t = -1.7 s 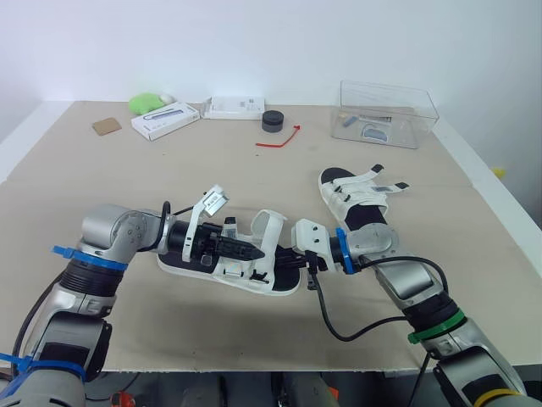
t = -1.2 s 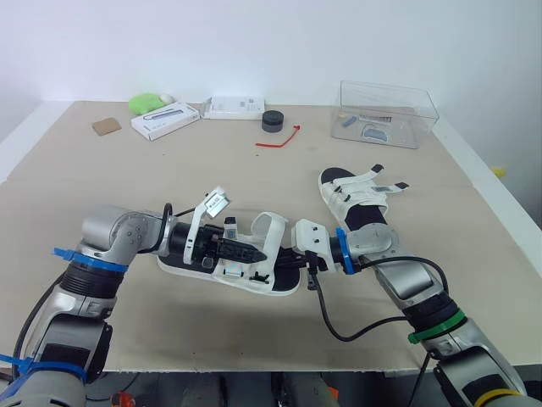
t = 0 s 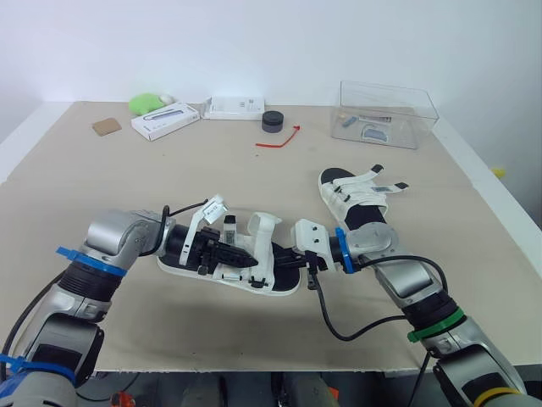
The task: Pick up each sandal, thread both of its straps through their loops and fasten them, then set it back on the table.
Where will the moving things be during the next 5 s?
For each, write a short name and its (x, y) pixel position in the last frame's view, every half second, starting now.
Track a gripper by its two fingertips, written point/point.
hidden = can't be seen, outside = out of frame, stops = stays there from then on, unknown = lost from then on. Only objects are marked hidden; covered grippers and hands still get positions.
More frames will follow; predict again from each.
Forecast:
left gripper: (256, 264)/(259, 263) (256, 254)/(262, 259) (257, 243)/(264, 256) (260, 252)/(265, 257) (265, 253)/(268, 252) (270, 251)/(274, 250) (268, 259)/(271, 258) (268, 264)/(271, 264) (266, 275)/(268, 276) (267, 268)/(264, 300) (260, 271)/(263, 310)

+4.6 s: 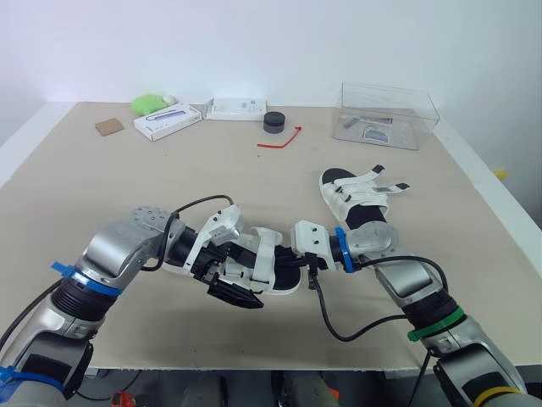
left gripper: (268, 265)/(263, 305) (258, 273)/(263, 311) (249, 280)/(262, 317) (251, 281)/(265, 316) (260, 288)/(270, 325) (262, 297)/(270, 318) (254, 325)/(256, 327) (248, 334)/(245, 342) (260, 317)/(242, 337) (268, 296)/(243, 325) (267, 265)/(257, 277)

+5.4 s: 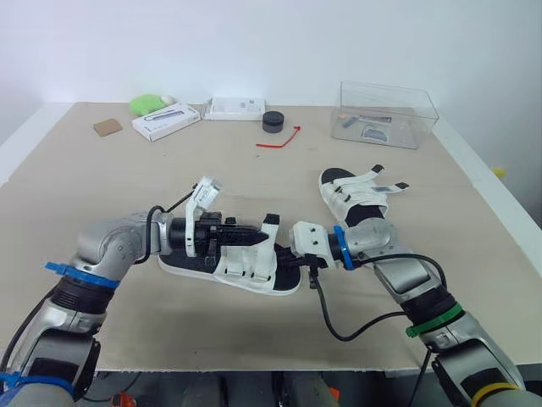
left gripper: (265, 237)/(269, 236) (261, 236)/(264, 234) (260, 219)/(267, 223) (267, 184)/(280, 201) (273, 218)/(279, 225) (272, 231)/(276, 237) (265, 218)/(275, 233) (246, 197)/(256, 221) (221, 188)/(228, 221) (224, 228)/(223, 269) (251, 224)/(241, 254)
right gripper: (264, 256)/(264, 260) (266, 256)/(266, 260) (266, 256)/(266, 260) (266, 256)/(266, 260) (266, 256)/(266, 260) (266, 256)/(266, 260) (266, 256)/(266, 260) (280, 255)/(279, 262) (309, 246)/(306, 263) (331, 220)/(327, 255) (334, 223)/(328, 257)

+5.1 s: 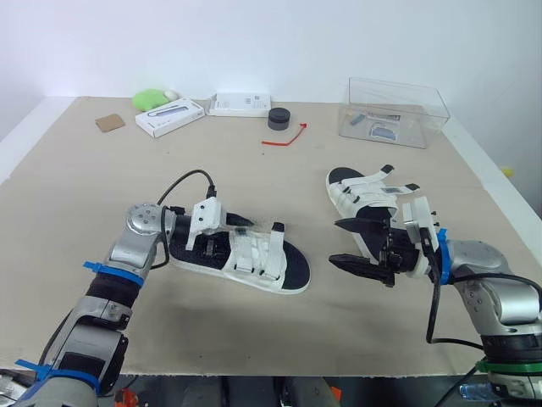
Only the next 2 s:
white sandal with black insole: (241, 258) (242, 246) (148, 187) (150, 193) (152, 196)
left gripper: (254, 224)/(244, 252) (251, 224)/(251, 233) (132, 156)/(140, 158) (132, 161)/(153, 169) (131, 165)/(161, 176)
right gripper: (335, 223)/(329, 258) (331, 219)/(325, 254) (305, 200)/(296, 233) (313, 208)/(302, 241) (318, 213)/(307, 246)

